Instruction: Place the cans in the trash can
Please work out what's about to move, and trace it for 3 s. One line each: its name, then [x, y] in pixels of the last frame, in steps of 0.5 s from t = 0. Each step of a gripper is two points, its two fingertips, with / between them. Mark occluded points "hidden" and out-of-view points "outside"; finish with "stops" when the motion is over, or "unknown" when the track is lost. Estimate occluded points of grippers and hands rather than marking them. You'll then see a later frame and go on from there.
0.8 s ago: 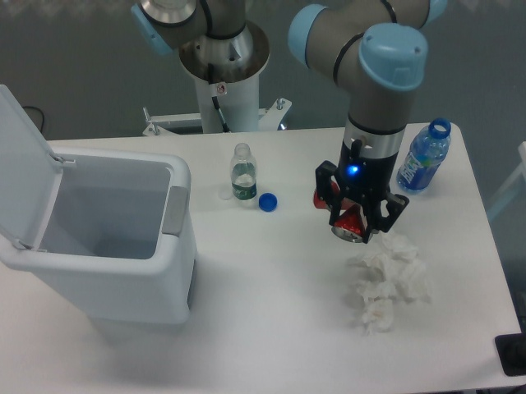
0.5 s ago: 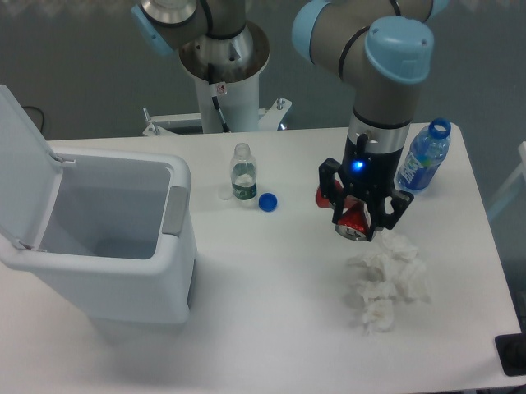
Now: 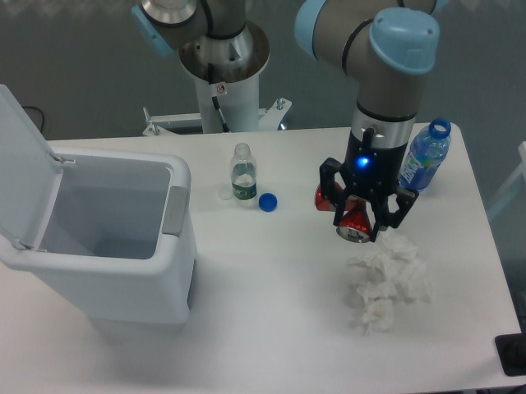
crushed red can: [344, 212] [330, 198] [279, 189] [200, 183] [138, 185] [109, 189] [120, 226]
gripper: [373, 237]/[339, 222] [372, 225]/[332, 217] [332, 200]/[288, 195] [237, 205]/[191, 195] [165, 210]/[121, 196] [140, 216]/[98, 201] [137, 219]/[95, 202]

